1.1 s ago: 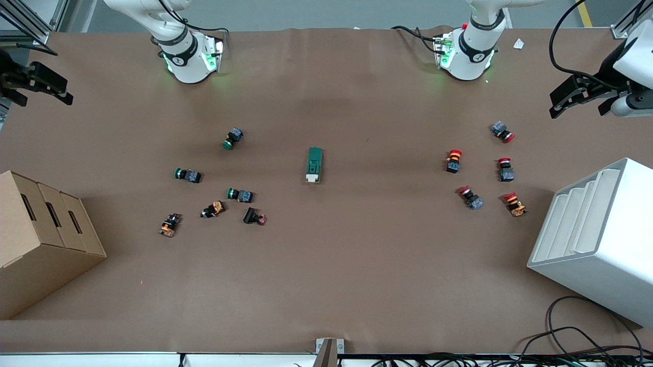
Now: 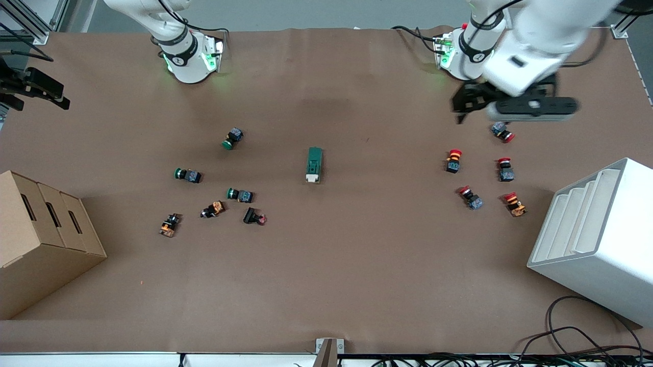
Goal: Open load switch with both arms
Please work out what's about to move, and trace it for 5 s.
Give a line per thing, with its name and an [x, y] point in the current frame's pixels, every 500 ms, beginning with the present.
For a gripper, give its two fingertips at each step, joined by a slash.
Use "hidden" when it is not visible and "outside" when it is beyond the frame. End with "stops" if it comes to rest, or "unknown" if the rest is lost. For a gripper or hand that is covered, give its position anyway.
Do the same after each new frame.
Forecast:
robot's left gripper: [462, 120]/[505, 120] [378, 131]/[416, 126] [326, 142]/[359, 134] [300, 149]/[329, 141] [301, 150]/[327, 147] [299, 154]/[325, 156] stops
robot's right gripper: [23, 106]/[67, 105] [30, 115]/[72, 114] [69, 153]/[105, 152] [133, 148]/[164, 161] [227, 158]/[246, 183] [282, 170]/[292, 195] [301, 160]/[309, 185] [302, 147]/[311, 172] [299, 137]/[309, 162] [304, 128]/[314, 152] [304, 127]/[314, 150]

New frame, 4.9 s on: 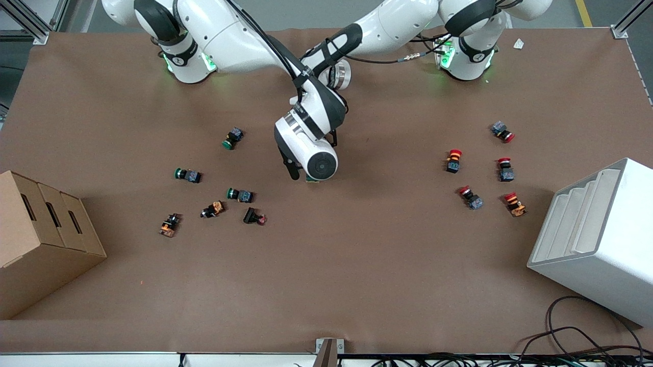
robot's left gripper: [302, 158]/[327, 159] [302, 157]/[327, 159] [303, 159]/[328, 160] [301, 162]/[328, 160] [301, 154]/[332, 148] [345, 158]/[380, 147] [438, 153]/[477, 139] [509, 152]/[552, 140] [562, 125]/[610, 122] [550, 111]/[596, 113] [543, 107]/[587, 111]
robot's right gripper: [304, 127]/[314, 150] [294, 136]/[306, 159] [233, 159]/[255, 180] [148, 177]/[181, 187] [74, 184]/[111, 184] [68, 185]/[105, 184] [77, 184]/[115, 181] [54, 173]/[93, 172] [45, 152]/[85, 150] [31, 118]/[74, 117] [27, 112]/[70, 111]

